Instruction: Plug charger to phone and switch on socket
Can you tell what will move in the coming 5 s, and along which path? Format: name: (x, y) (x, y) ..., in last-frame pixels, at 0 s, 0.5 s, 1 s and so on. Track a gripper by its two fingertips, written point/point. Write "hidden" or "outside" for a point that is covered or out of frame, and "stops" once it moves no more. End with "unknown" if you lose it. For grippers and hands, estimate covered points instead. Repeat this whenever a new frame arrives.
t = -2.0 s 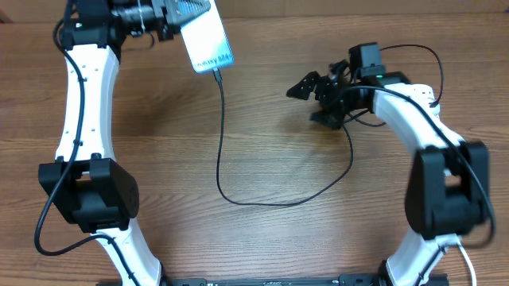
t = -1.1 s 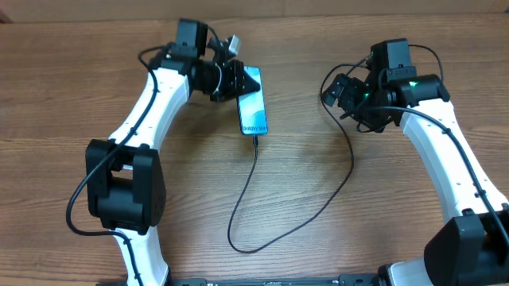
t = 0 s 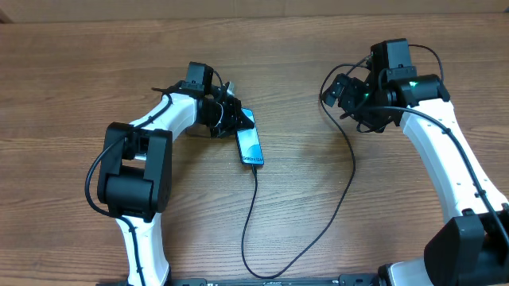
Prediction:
robot's left gripper: (252, 126)/(252, 126) (251, 129)/(251, 129) (249, 131)/(252, 128) (248, 131)/(253, 128) (247, 135)/(254, 130) (241, 140)/(253, 132) (235, 144)/(249, 135) (231, 146)/(246, 138) (229, 149)/(246, 138) (224, 152)/(248, 138) (179, 142)/(218, 132)

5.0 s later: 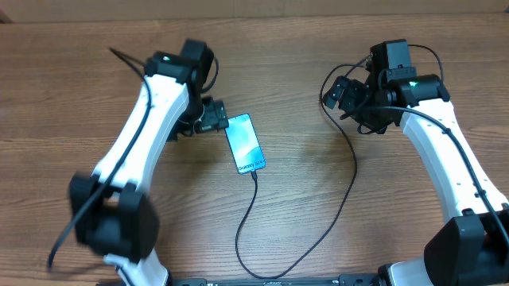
robot's left gripper: (177, 138)/(217, 129) (174, 127)/(220, 120) stops
robot's right gripper: (326, 100)/(359, 118) (326, 100)/(359, 118) (332, 91)/(367, 107) (469, 54)/(495, 84) (456, 78)/(478, 103) (437, 87)/(458, 109) (430, 92)/(449, 113) (418, 93)/(438, 112) (417, 94)/(439, 113) stops

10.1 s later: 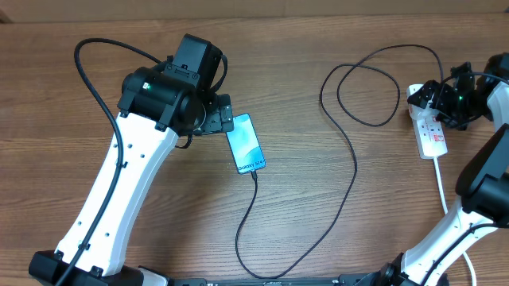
robot's left gripper: (174, 126)/(220, 119) (174, 126)/(220, 119) (174, 126)/(220, 119) (174, 126)/(220, 119) (174, 126)/(220, 119) (174, 126)/(220, 119) (174, 126)/(220, 119) (174, 126)/(220, 119) (173, 126)/(220, 119) (188, 96)/(232, 90) (160, 124)/(202, 115)
robot's right gripper: (411, 100)/(437, 116) (411, 102)/(437, 118) (410, 102)/(436, 118) (407, 101)/(432, 117) (405, 100)/(428, 119) (428, 96)/(457, 120) (459, 85)/(494, 114) stops

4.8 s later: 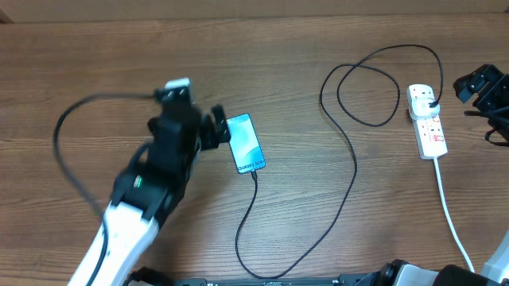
robot's left gripper: (174, 117)/(217, 109) (129, 140)/(170, 133) (137, 167)/(176, 162) (134, 169)/(176, 167) (129, 169)/(172, 167) stops
robot's right gripper: (458, 85)/(493, 115) (458, 85)/(493, 115) (458, 85)/(493, 115) (458, 85)/(493, 115) (458, 85)/(493, 115) (458, 85)/(493, 115) (458, 85)/(493, 115) (461, 80)/(497, 110) (427, 74)/(466, 92) (380, 117)/(419, 118) (362, 156)/(398, 157)

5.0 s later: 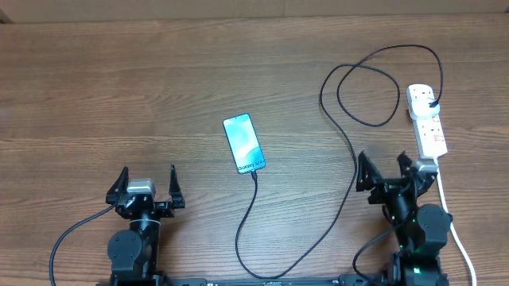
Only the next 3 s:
robot's right gripper: (362, 156)/(398, 157) (361, 162)/(398, 161) (360, 162)/(398, 157) (355, 163)/(393, 158) stops

